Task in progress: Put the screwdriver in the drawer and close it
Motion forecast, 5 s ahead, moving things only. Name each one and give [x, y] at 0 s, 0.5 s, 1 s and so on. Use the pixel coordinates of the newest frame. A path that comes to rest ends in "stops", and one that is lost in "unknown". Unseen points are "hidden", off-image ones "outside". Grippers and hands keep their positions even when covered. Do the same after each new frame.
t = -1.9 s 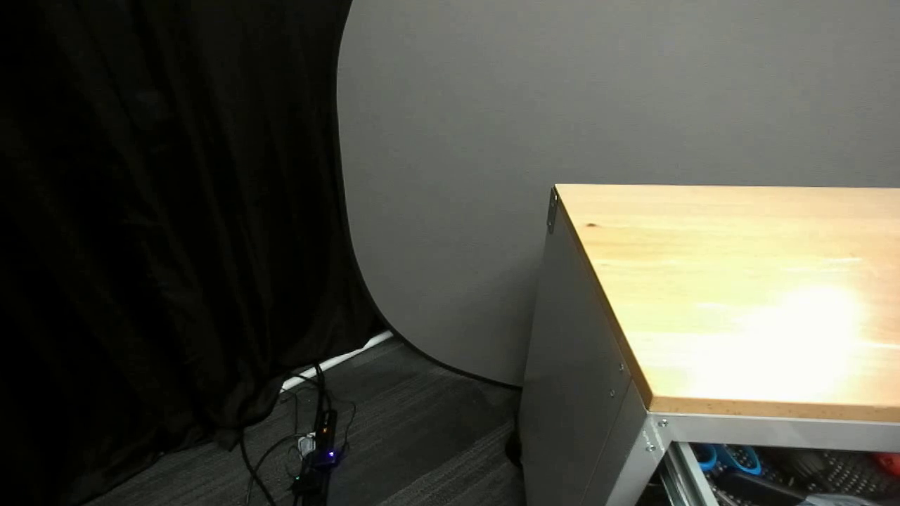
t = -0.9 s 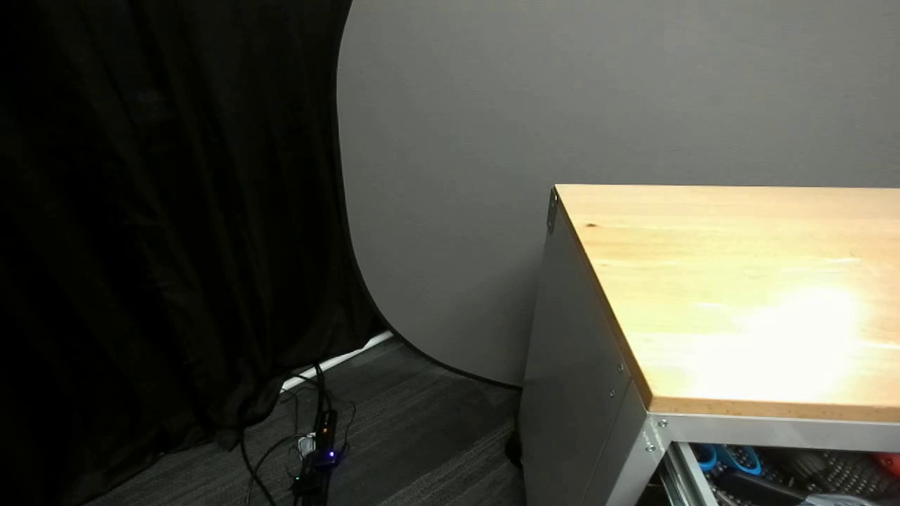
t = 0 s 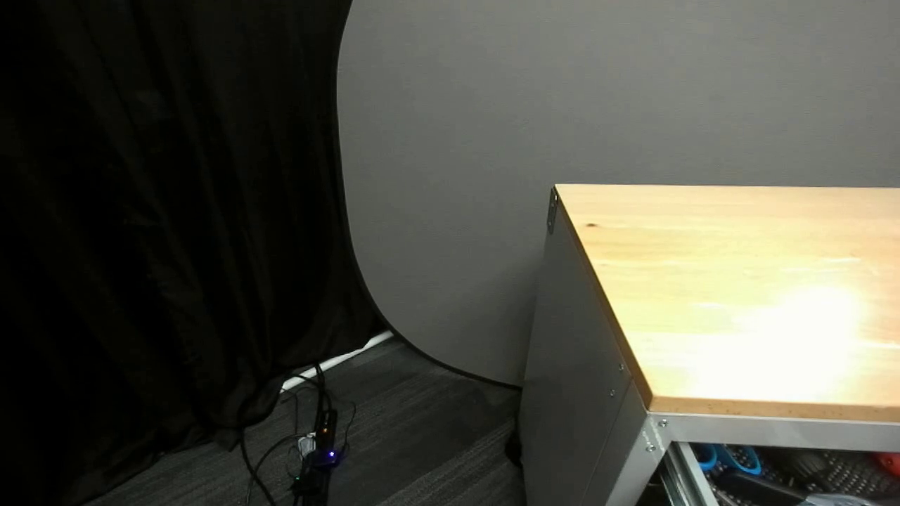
orange and black screwdriver: hidden hidden hidden hidden hidden hidden [773, 478] [767, 464] [760, 450] hidden hidden

